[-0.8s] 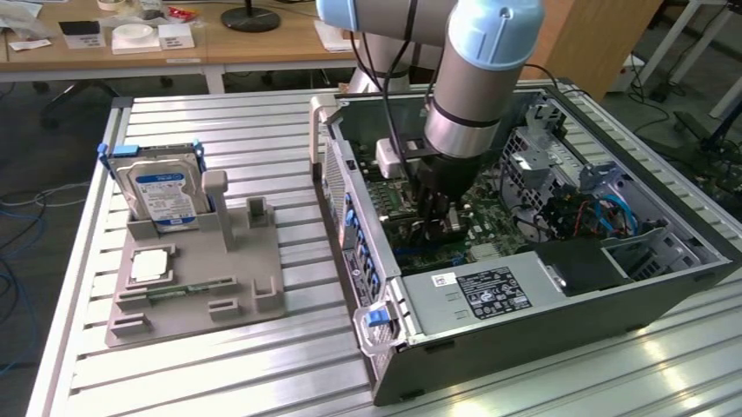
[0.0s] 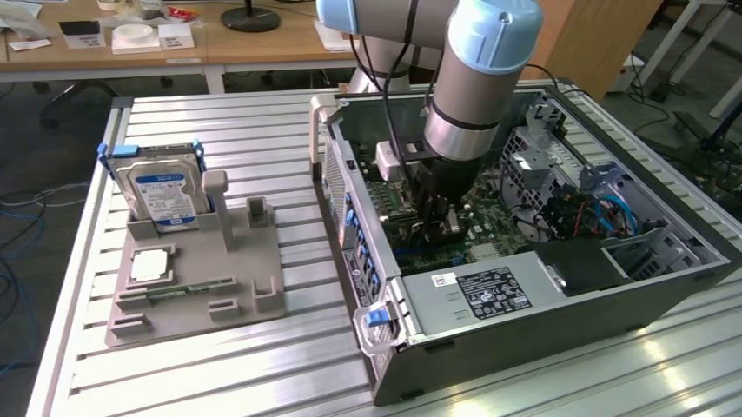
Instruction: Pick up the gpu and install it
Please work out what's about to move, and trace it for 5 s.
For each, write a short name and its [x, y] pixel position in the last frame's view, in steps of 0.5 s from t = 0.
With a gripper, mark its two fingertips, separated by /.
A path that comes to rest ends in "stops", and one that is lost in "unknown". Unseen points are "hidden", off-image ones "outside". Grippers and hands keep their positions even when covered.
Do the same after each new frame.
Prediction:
gripper: [420, 235]/[424, 245] [420, 235]/[424, 245] [418, 237]/[422, 247] [418, 238]/[422, 248] [418, 238]/[422, 248] [417, 237]/[422, 248] [418, 233]/[423, 247] [420, 225]/[426, 239] [423, 215]/[429, 229] [424, 213]/[430, 226] [426, 217]/[428, 222]

